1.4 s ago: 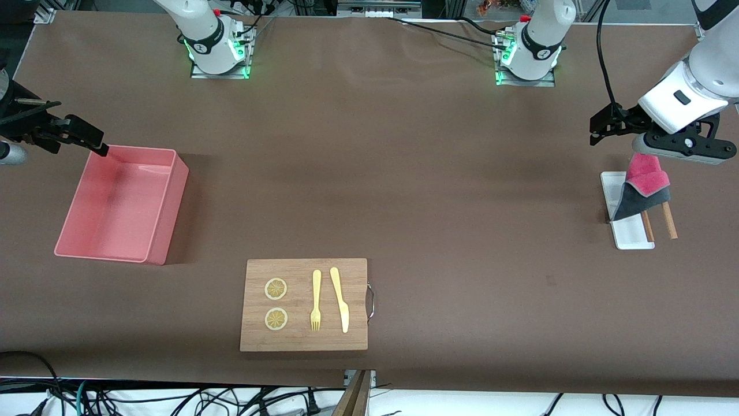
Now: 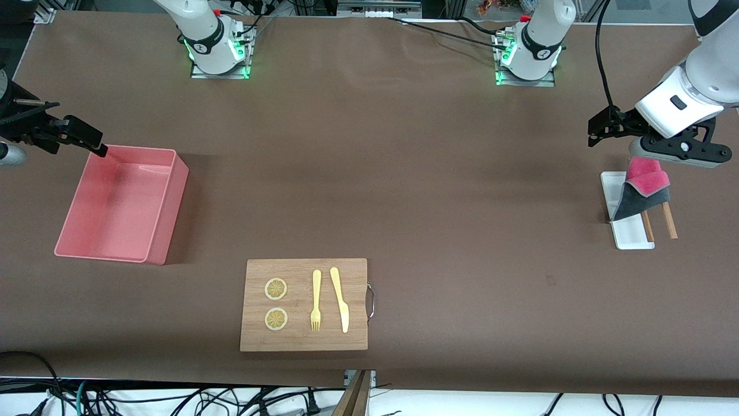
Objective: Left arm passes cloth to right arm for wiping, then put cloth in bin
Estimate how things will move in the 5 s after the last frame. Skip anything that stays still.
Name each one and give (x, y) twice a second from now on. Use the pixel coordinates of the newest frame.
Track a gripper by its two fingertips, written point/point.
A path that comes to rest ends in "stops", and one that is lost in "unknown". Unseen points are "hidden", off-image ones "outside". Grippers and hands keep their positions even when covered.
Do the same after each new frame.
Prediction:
robot's left gripper: (591, 142)/(637, 150) (591, 143)/(636, 150) (606, 133)/(645, 147) (626, 138)/(652, 166) (649, 164)/(660, 196) (646, 177)/(649, 194) (645, 178)/(649, 195) (648, 182)/(652, 199) (644, 183)/(646, 200) (642, 183)/(644, 199) (641, 186)/(641, 187)

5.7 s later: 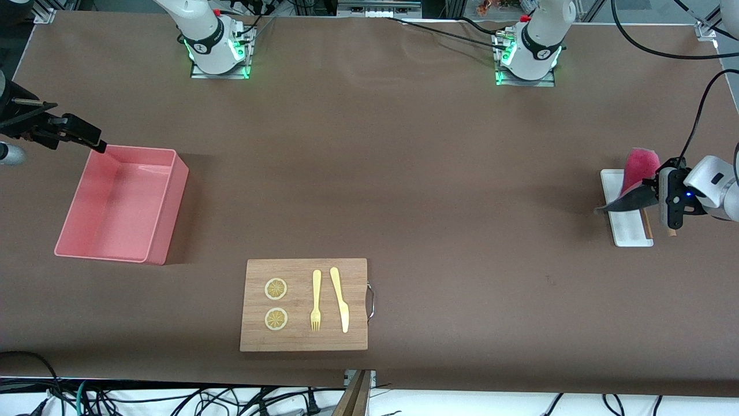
pink and grey cloth: (635, 184) (582, 186) (510, 175) (462, 188) (394, 174) (372, 174) (370, 182) (369, 186) (370, 187) (360, 189) (312, 198)
robot's left gripper: (648, 180)/(648, 180) (606, 157)/(606, 157) (528, 136)/(528, 136) (474, 152)/(475, 152) (400, 149)/(400, 149) (360, 155)/(361, 155) (362, 159)/(363, 159) (364, 160)/(364, 160) (364, 160)/(365, 160) (364, 160)/(365, 160) (358, 163)/(377, 160)
robot's right gripper: (59, 145)/(103, 149) (68, 138)/(112, 133) (131, 144)/(162, 116) (217, 175)/(230, 138) (291, 202)/(298, 163) (340, 190)/(345, 151) (344, 194)/(349, 156) (348, 200)/(353, 162) (362, 200)/(367, 175) (347, 190)/(347, 189) (304, 186)/(304, 185)

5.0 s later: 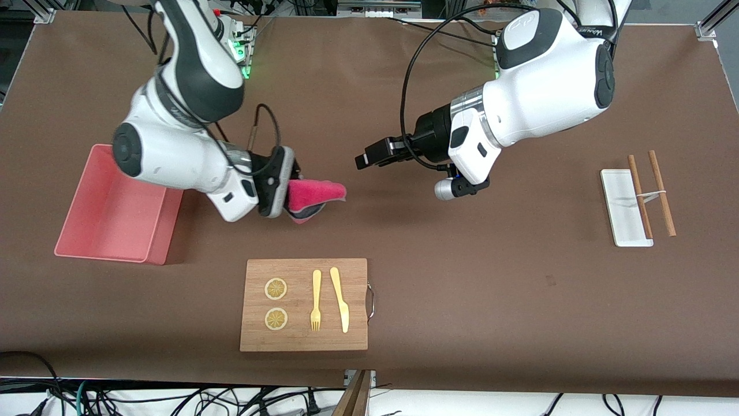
pink and grey cloth: (313, 198) (229, 200) (201, 187) (213, 198) (233, 216) (262, 217) (312, 212) (368, 197) (359, 198) (326, 198) (274, 202)
robot's left gripper: (358, 163)/(377, 160) (403, 172)/(439, 172) (493, 175)/(534, 184) (593, 157)/(642, 172) (610, 150)/(658, 161) stops
robot's right gripper: (305, 186)/(305, 185) (218, 186)/(219, 185) (188, 168)/(189, 168) (207, 190)/(208, 190) (223, 213)/(224, 213) (257, 208)/(258, 208) (315, 200)/(315, 200) (372, 188)/(372, 188) (365, 190)/(365, 190) (316, 193)/(316, 194) (259, 200)/(260, 200)

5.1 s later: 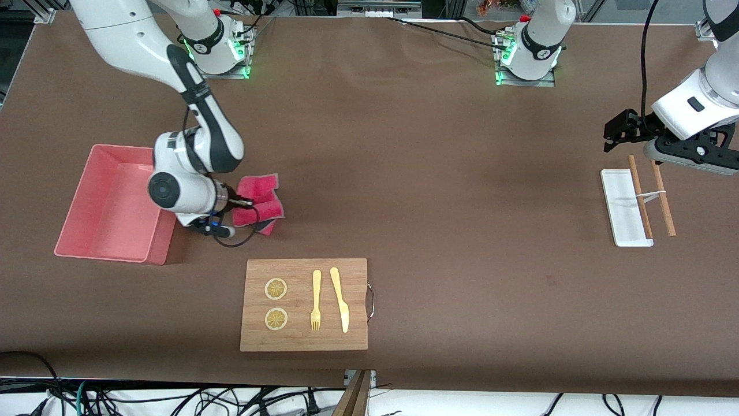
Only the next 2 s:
pink and grey cloth: (259, 203) (198, 190) (137, 177) (121, 180) (138, 196)
robot's right gripper: (242, 202)/(243, 202) (195, 207)/(196, 207) (130, 176)/(131, 176) (94, 162)/(107, 160) (80, 156)/(120, 153)

